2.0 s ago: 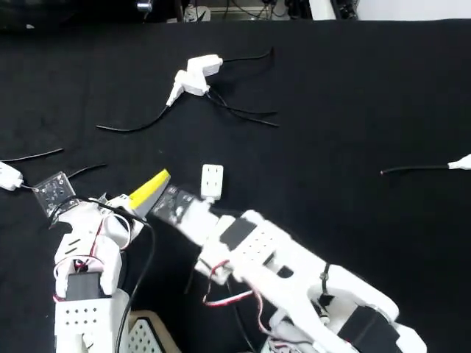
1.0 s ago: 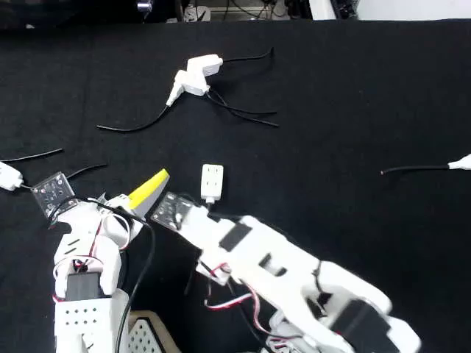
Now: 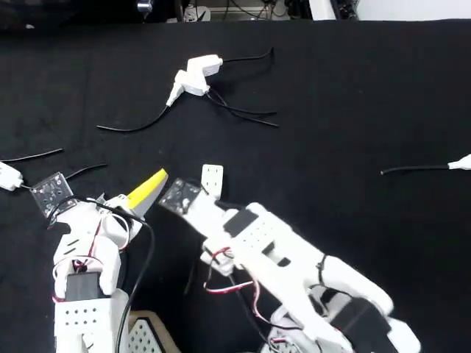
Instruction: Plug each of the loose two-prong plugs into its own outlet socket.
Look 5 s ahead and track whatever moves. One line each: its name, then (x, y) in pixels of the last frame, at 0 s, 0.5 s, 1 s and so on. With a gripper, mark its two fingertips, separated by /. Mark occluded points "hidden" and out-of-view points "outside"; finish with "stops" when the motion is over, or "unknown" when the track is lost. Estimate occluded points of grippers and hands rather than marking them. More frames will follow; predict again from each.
left gripper: (165, 171)/(105, 193) (171, 175)/(111, 192) (175, 179)/(117, 190) (170, 175)/(115, 185) (169, 174)/(113, 183) (174, 179)/(119, 190) (172, 174)/(112, 191) stops
right gripper: (217, 235)/(226, 222) (224, 221)/(235, 208) (199, 215)/(210, 201) (182, 204)/(194, 190) (182, 196)/(195, 182) (189, 190)/(204, 176) (200, 176)/(216, 167) (204, 171)/(224, 166) (200, 176)/(225, 174) (197, 177)/(220, 176) (200, 171)/(221, 170)

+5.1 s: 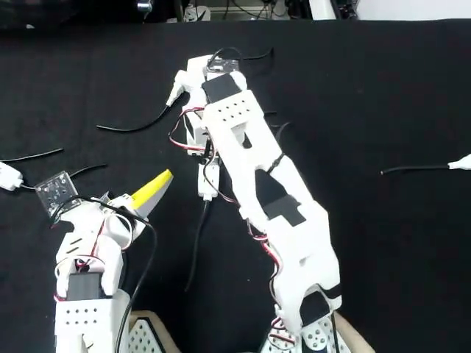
white outlet socket with black cord: (208, 180) (208, 180) (208, 180) (208, 180) (208, 180) (209, 176) (210, 167) (211, 172) (212, 178) (212, 182) (212, 182)
right gripper: (201, 170)/(221, 168) (201, 171)/(221, 169) (200, 171)/(220, 170) (199, 173)/(219, 171) (199, 174)/(219, 173) (200, 171)/(219, 169) (202, 162)/(221, 160) (203, 166)/(222, 164) (204, 171)/(222, 167) (204, 176)/(223, 171) (203, 184)/(222, 177)

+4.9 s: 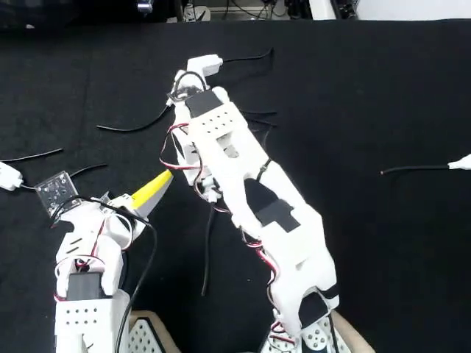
left gripper: (171, 172)/(109, 191) (171, 172)/(109, 191) (171, 172)/(109, 191) (181, 179)/(119, 193) (177, 179)/(116, 195) (182, 179)/(119, 194) (183, 179)/(120, 194) (178, 179)/(116, 195) (181, 179)/(119, 194) stops
right gripper: (203, 184)/(222, 177) (203, 185)/(222, 178) (185, 204)/(201, 190) (176, 213)/(190, 198) (171, 207)/(186, 191) (181, 195)/(197, 181) (192, 192)/(208, 178) (189, 187)/(205, 173) (178, 170)/(194, 157) (219, 172)/(237, 162) (220, 175)/(240, 167)

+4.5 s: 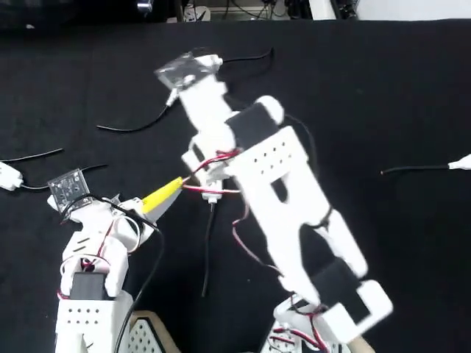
left gripper: (183, 179)/(120, 194) (183, 179)/(120, 194) (183, 179)/(120, 194) (183, 179)/(120, 194) (183, 179)/(120, 194) (183, 179)/(120, 194) (183, 179)/(120, 194) (181, 180)/(117, 194) (174, 187)/(106, 193) (174, 193)/(107, 191) (151, 186)/(99, 182)
right gripper: (219, 172)/(237, 162) (220, 175)/(240, 167) (222, 178)/(243, 173) (223, 181)/(245, 177) (220, 180)/(242, 177) stops

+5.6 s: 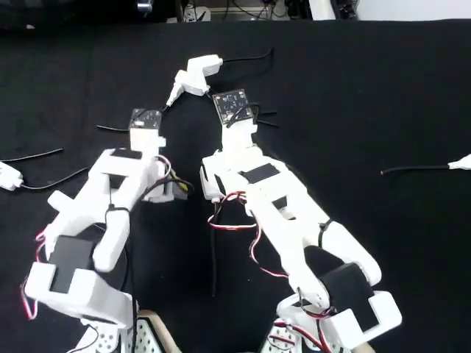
white outlet socket with black cord: (213, 182) (213, 182) (216, 182) (217, 182) (217, 180) (214, 173) (219, 193) stops
left gripper: (188, 188)/(152, 190) (203, 182)/(163, 184) (208, 179)/(166, 182) (209, 179)/(168, 182) (208, 176)/(168, 182) (205, 173)/(165, 181) (204, 171)/(163, 180) (198, 165)/(156, 172) (192, 158)/(149, 164) (187, 155)/(146, 160) (189, 167)/(158, 168)
right gripper: (221, 180)/(241, 176) (222, 180)/(242, 176) (224, 180)/(244, 176) (224, 181)/(244, 176) (216, 174)/(235, 168) (210, 172)/(227, 166) (211, 188)/(229, 182) (210, 189)/(228, 182) (210, 190)/(227, 182) stops

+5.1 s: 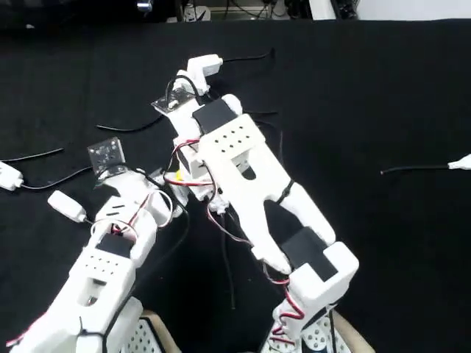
left gripper: (189, 169)/(160, 170) (202, 177)/(180, 175) (207, 176)/(182, 176) (210, 173)/(180, 175) (213, 170)/(178, 174) (197, 171)/(165, 174) (181, 173)/(152, 174) stops
right gripper: (208, 191)/(224, 181) (209, 189)/(226, 178) (212, 184)/(229, 174) (216, 178)/(233, 169) (219, 173)/(236, 163) (214, 177)/(231, 168) (209, 181)/(226, 173) (208, 182)/(225, 175) stops

